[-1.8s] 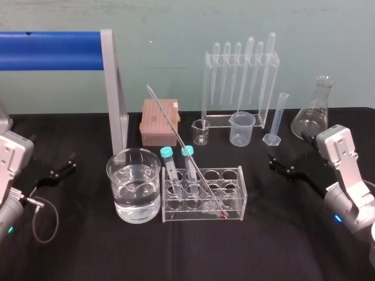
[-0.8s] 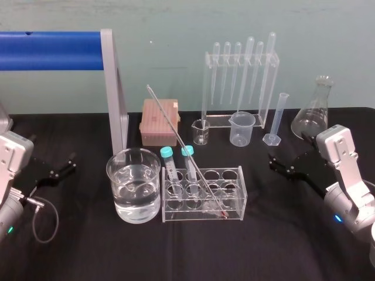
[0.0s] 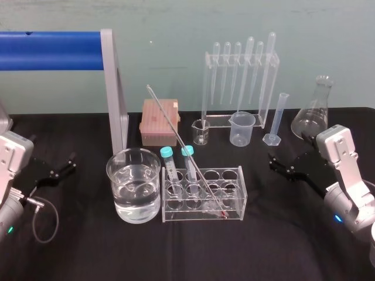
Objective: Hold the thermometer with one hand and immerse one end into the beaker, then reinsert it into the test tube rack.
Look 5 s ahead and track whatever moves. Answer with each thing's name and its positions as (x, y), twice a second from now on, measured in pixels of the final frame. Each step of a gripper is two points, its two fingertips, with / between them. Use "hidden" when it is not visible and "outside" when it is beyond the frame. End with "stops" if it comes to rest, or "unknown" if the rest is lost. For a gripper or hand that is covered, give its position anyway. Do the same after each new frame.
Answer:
glass thermometer with red bulb: (187, 153) (187, 153) (187, 153) (187, 153) (187, 153) (187, 153) (187, 153) (187, 148) (185, 136) (184, 123) (171, 102)
robot's right gripper: (269, 150)/(301, 133) (254, 127)/(283, 112) (197, 125)/(219, 104) (166, 134)/(185, 110) (156, 137)/(175, 112) (150, 134)/(171, 110) (149, 136)/(169, 112) (151, 132)/(165, 115) (158, 126)/(162, 120) (159, 116)/(161, 114) (179, 51)/(181, 49)

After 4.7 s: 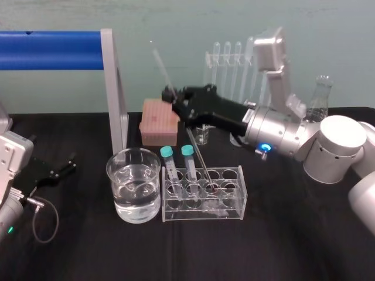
glass thermometer with red bulb: (183, 118) (163, 91) (143, 64) (126, 49) (125, 82) (124, 115) (126, 126) (128, 131) (126, 133) stops
robot's right gripper: (163, 91)/(164, 89) (189, 29)/(190, 28) outside (97, 2)/(98, 0) (99, 69)/(100, 67) (101, 89)/(103, 87) (105, 101)/(106, 99) stops

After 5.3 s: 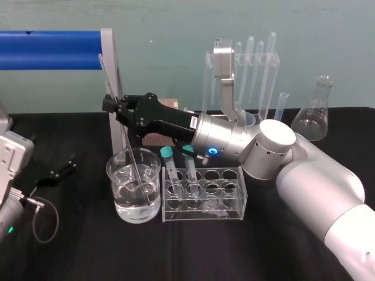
glass thermometer with red bulb: (125, 131) (125, 132) (125, 132) (125, 133) (125, 133) (125, 133) (124, 112) (132, 55) (166, 32) (198, 71) (202, 104)
robot's right gripper: (103, 101)/(104, 99) (103, 102)/(104, 100) (103, 102)/(104, 100) (103, 103)/(104, 102) (103, 104)/(104, 102) (102, 104)/(103, 102) (102, 96)/(103, 94) (111, 4)/(112, 2) outside (190, 39)/(192, 38) (187, 73)/(189, 71)

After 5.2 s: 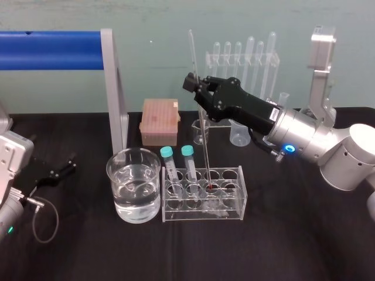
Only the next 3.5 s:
glass thermometer with red bulb: (201, 111) (195, 131) (195, 143) (195, 147) (195, 146) (189, 152) stops
robot's right gripper: (185, 78)/(186, 77) (176, 101)/(177, 99) (174, 114)/(176, 112) (173, 118)/(175, 116) (170, 120)/(175, 113) (165, 125)/(178, 107) (215, 74)/(241, 59) (242, 147)/(270, 134)

